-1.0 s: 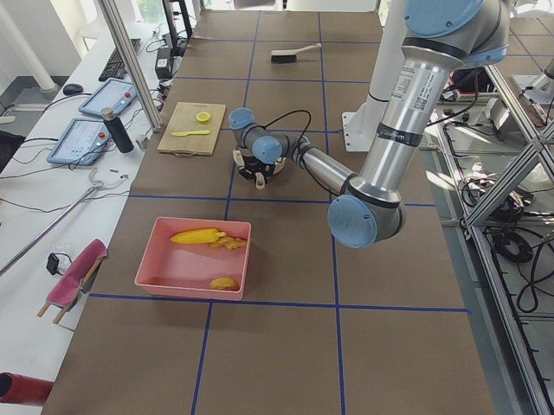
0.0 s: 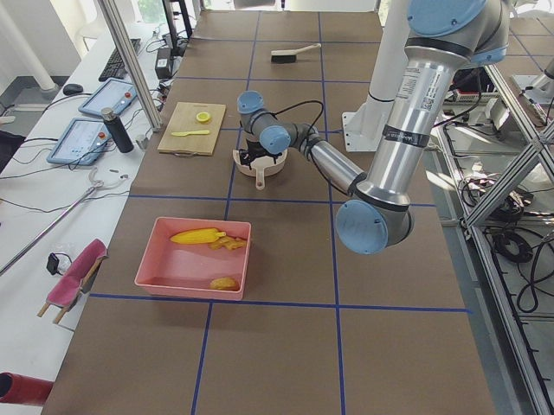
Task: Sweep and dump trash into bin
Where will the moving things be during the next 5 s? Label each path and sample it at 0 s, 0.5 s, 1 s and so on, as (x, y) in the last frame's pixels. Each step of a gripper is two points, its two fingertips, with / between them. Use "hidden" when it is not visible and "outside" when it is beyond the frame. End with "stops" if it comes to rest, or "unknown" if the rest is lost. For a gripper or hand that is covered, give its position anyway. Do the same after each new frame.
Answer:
robot's left gripper: (251, 169)/(273, 163) (236, 183)/(255, 170) (239, 236)/(248, 211) (283, 305)/(276, 274) (284, 317)/(275, 286) (259, 303)/(252, 272) (255, 304)/(249, 273) (256, 310)/(252, 279) stops

